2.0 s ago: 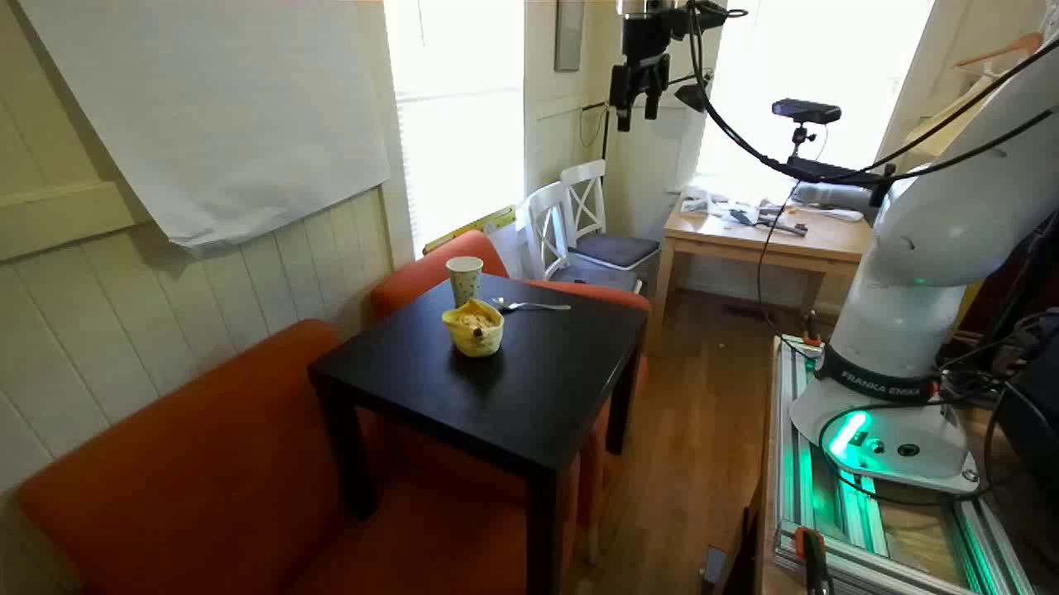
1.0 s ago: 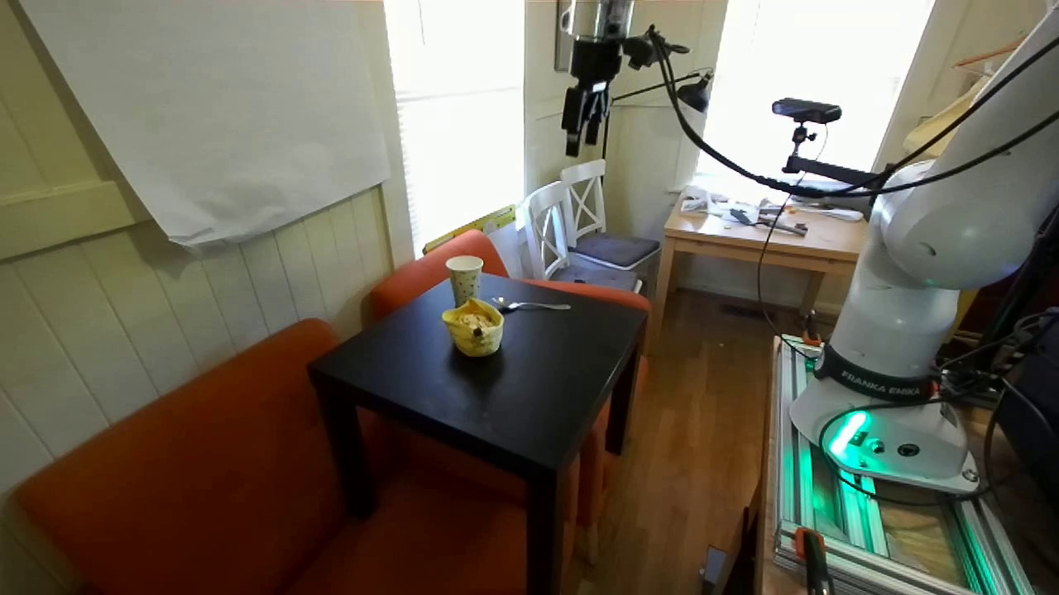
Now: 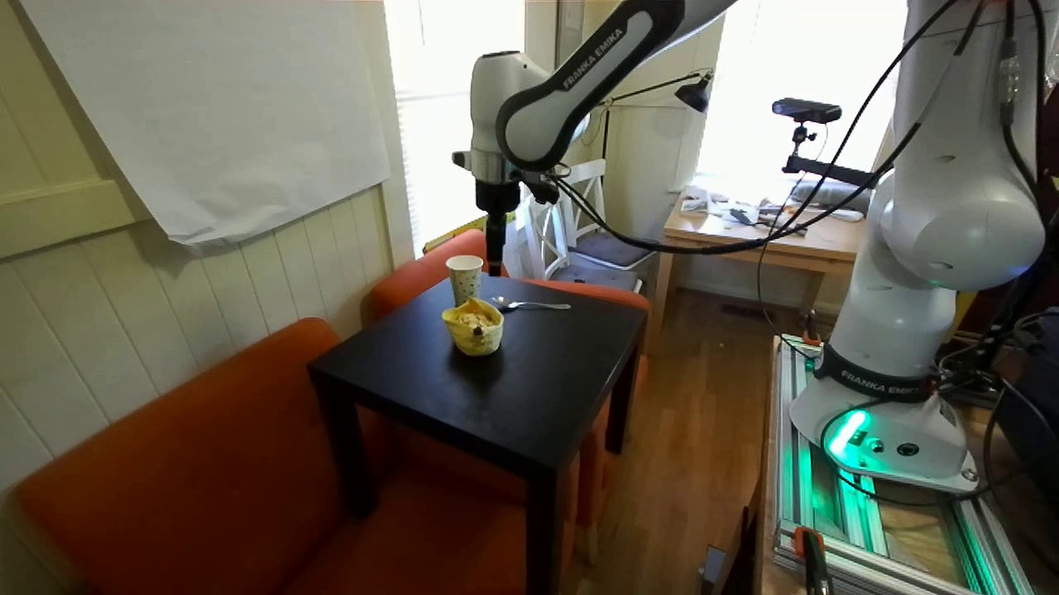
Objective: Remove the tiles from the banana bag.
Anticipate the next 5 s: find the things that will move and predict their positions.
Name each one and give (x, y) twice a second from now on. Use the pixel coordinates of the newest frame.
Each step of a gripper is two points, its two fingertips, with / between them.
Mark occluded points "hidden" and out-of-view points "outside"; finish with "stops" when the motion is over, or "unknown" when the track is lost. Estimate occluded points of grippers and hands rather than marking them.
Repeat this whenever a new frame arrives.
small cream tile: (478, 324) (478, 324) (478, 324) hidden hidden hidden hidden hidden hidden (475, 294) (502, 295)
small cream tile: (483, 324) (483, 324) (483, 324) (483, 324) (483, 324) hidden hidden hidden hidden (475, 291) (502, 293)
gripper: (497, 252)/(495, 275) (488, 258)/(486, 281) (473, 270)/(475, 294) (469, 282)/(477, 306) (469, 299)/(478, 318) (472, 311)/(479, 326) (473, 314)/(480, 327) (476, 317)/(482, 328) (479, 320)/(482, 327) (472, 304)/(475, 311) (483, 270)/(486, 276)

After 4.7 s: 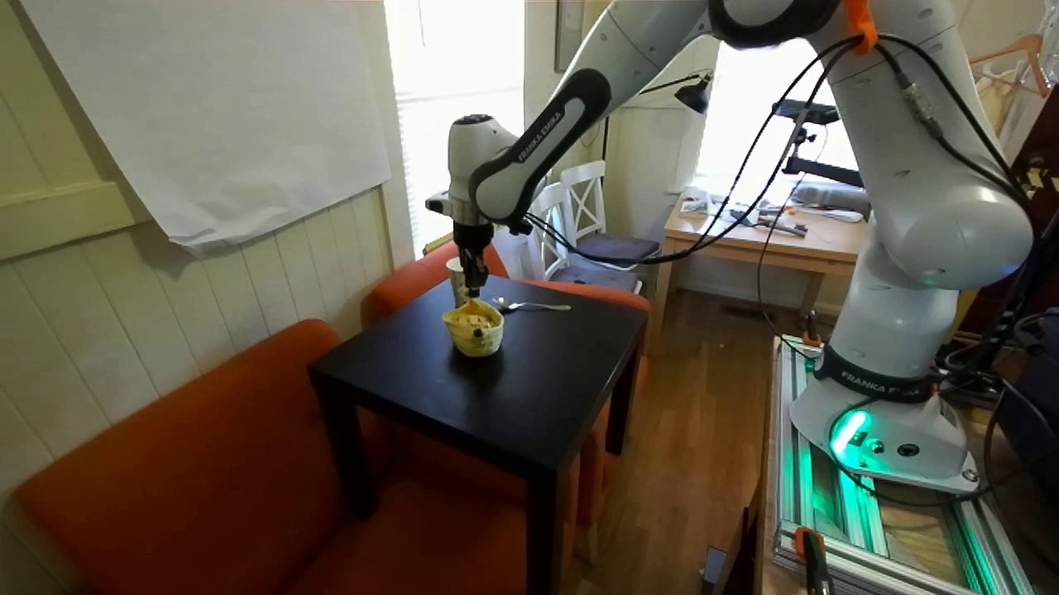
small cream tile: (475, 294) (515, 296) (556, 297) (568, 323) (555, 331) (549, 334) stops
small cream tile: (475, 291) (515, 293) (556, 296) (568, 321) (563, 328) stops
gripper: (471, 287)/(474, 294) (499, 269)/(501, 276) (557, 291)/(557, 297) (576, 316)/(575, 323) (565, 320)/(563, 329) (550, 306)/(545, 327) (538, 284)/(531, 308) (503, 280)/(498, 303) (473, 294)/(475, 318) (470, 306)/(474, 328) (470, 313)/(475, 335)

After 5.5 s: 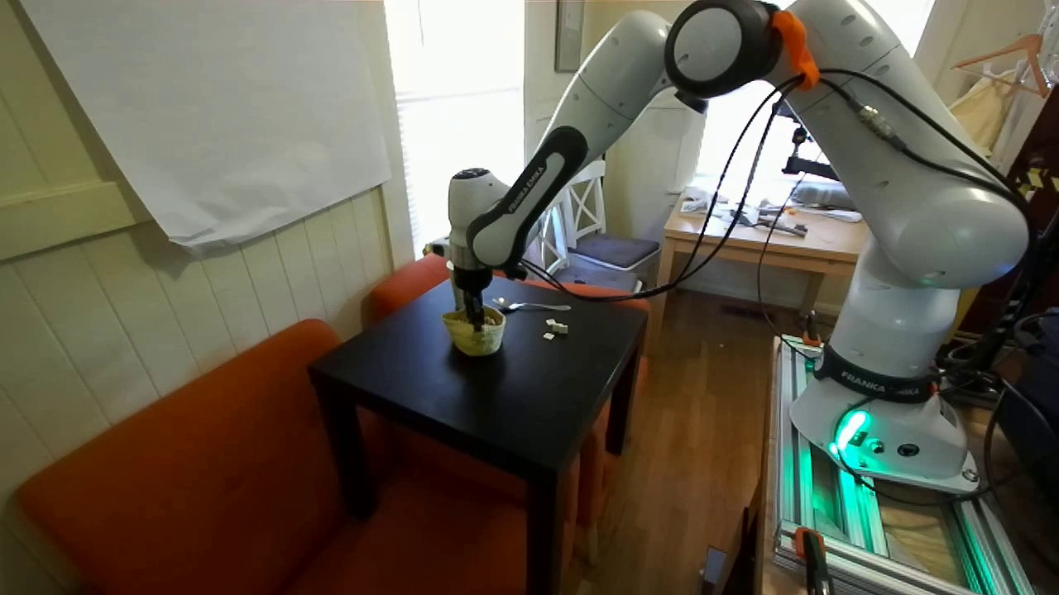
small cream tile: hidden hidden (470, 309) (503, 303) (535, 300) (554, 316) (558, 327) (563, 339) stops
small cream tile: hidden hidden (467, 311) (499, 305) (531, 302) (550, 318) (545, 326) (532, 333) stops
gripper: (473, 324)/(475, 335) (471, 323)/(473, 329) (465, 310)/(466, 317) (485, 289)/(485, 295) (534, 300)/(532, 306) (553, 316)/(551, 322) (550, 322)/(548, 329) (538, 314)/(532, 331) (529, 307)/(522, 330) (493, 287)/(488, 310) (468, 294)/(470, 318)

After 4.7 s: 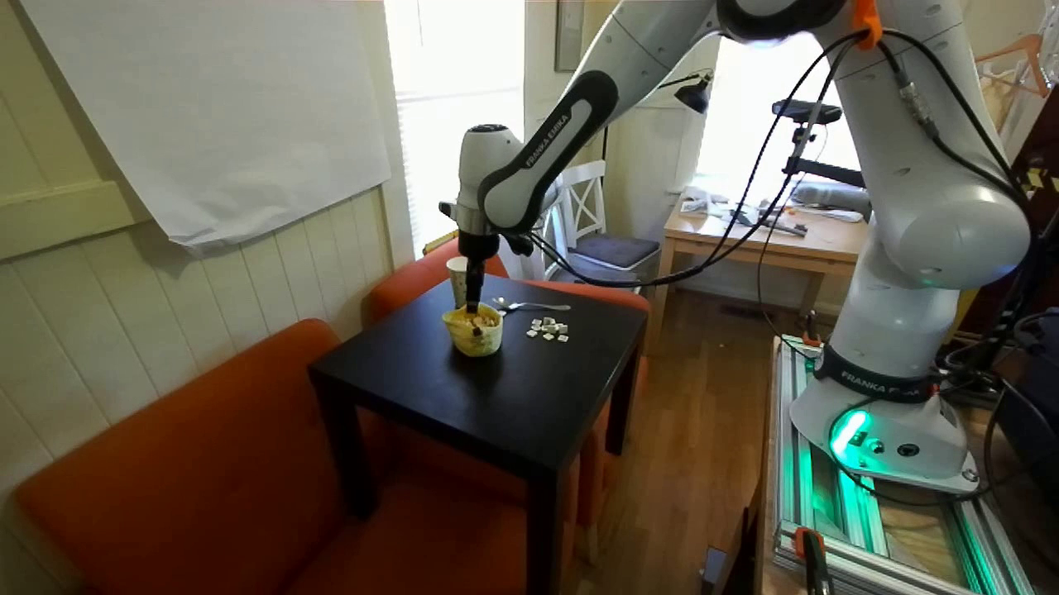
small cream tile: hidden hidden hidden hidden hidden (467, 312) (471, 302) (505, 296) (543, 307) (555, 316) (563, 321)
gripper: (475, 287)/(473, 311) (471, 301)/(474, 325) (478, 316)/(482, 339) (477, 321)/(483, 342) (474, 327)/(476, 336) (468, 322)/(468, 324) (469, 304)/(469, 306) (503, 294)/(502, 295) (543, 307)/(543, 308) (553, 309)/(549, 319) (553, 299)/(544, 321)

